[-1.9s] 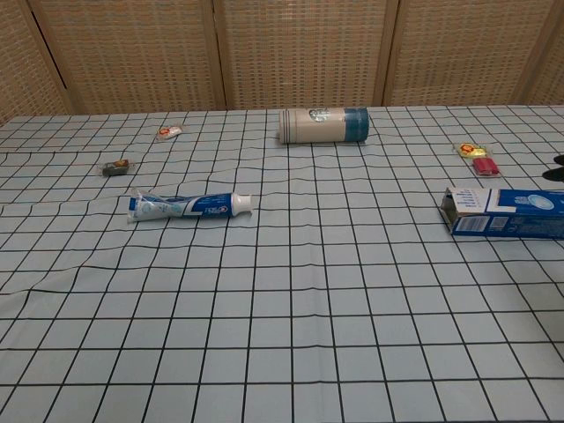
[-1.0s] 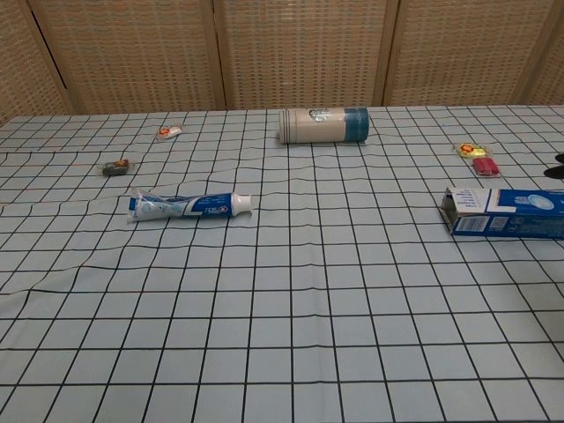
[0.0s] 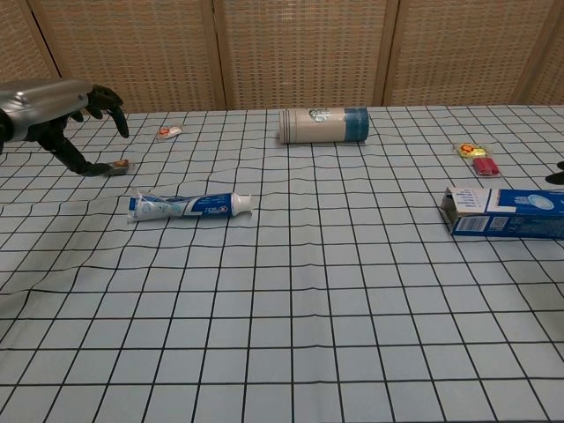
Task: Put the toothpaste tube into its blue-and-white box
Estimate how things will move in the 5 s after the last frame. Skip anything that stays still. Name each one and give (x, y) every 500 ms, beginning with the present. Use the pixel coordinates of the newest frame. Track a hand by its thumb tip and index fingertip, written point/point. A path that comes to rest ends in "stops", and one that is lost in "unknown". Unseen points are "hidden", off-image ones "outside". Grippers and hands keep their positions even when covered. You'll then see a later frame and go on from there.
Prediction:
blue-and-white toothpaste tube: (191, 206) (191, 206) (191, 206) (192, 208) (196, 201) (188, 172) (159, 128) (138, 99) (136, 101) (129, 100) (132, 97)
left robot hand: (111, 167)/(126, 137) (128, 193)/(143, 167) (156, 205)/(170, 181) (178, 215)/(190, 194) (190, 207)/(198, 188) (183, 177)/(191, 158) (153, 134)/(164, 112) (131, 105)/(144, 82) (129, 108)/(142, 84) (123, 106)/(135, 83) (126, 104)/(138, 80)
right robot hand: (562, 247)/(545, 179) (562, 245)/(548, 177) (562, 244)/(550, 176) (562, 241)/(554, 172) (562, 238)/(555, 168) (562, 225)/(534, 153) (532, 213)/(491, 137) (533, 216)/(496, 156) (538, 227)/(506, 174) (537, 234)/(517, 193) (526, 226)/(516, 182)

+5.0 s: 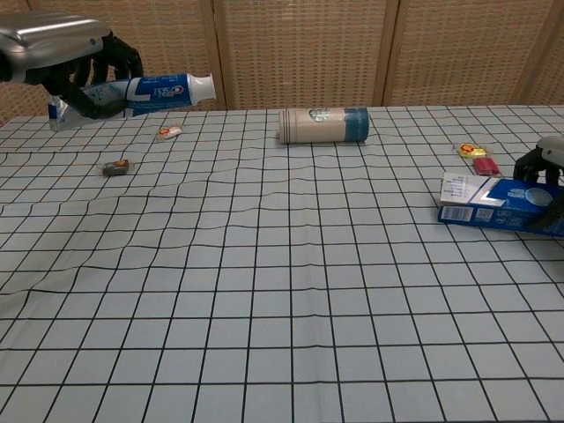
blue-and-white toothpaste tube: (132, 97) (156, 75) (179, 44) (206, 21) (224, 31) (236, 43) (253, 52) (275, 39) hidden hidden hidden
blue-and-white toothpaste box: (520, 206) (488, 183) (448, 134) (436, 115) (431, 111) (428, 111) (422, 112) (406, 101) (395, 74) (410, 51) (433, 56)
left robot hand: (126, 104)/(138, 80) (149, 81)/(160, 56) (172, 49)/(184, 22) (199, 24)/(215, 0) (219, 33)/(238, 12) (231, 44)/(252, 25) (247, 53)/(269, 34) (272, 42)/(293, 24) outside outside outside
right robot hand: (526, 226)/(516, 182) (484, 203)/(476, 153) (440, 157)/(434, 102) (428, 139)/(424, 85) (425, 135)/(419, 80) (421, 134)/(416, 79) (416, 135)/(411, 80) (400, 125)/(397, 69) (389, 98)/(391, 39) (396, 72)/(407, 15) (418, 75)/(430, 19)

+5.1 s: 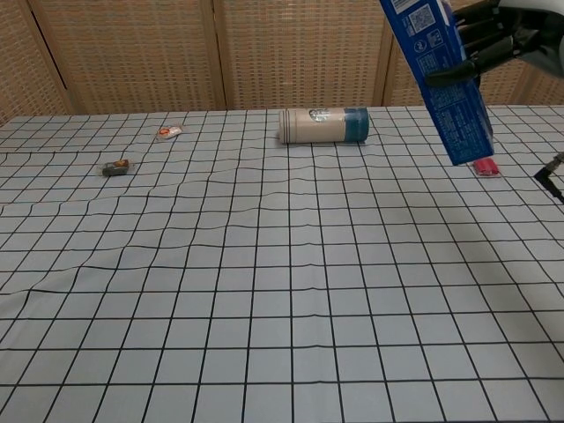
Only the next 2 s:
blue-and-white toothpaste box: (438, 62) (485, 126) (517, 220) (526, 241) (527, 244)
left robot hand: outside (174, 30)/(206, 9) (120, 101)/(153, 74) (56, 136)/(92, 79) outside
right robot hand: (425, 80)/(436, 24) (474, 152)/(473, 87) (518, 244)/(501, 187) (542, 246)/(507, 165) outside

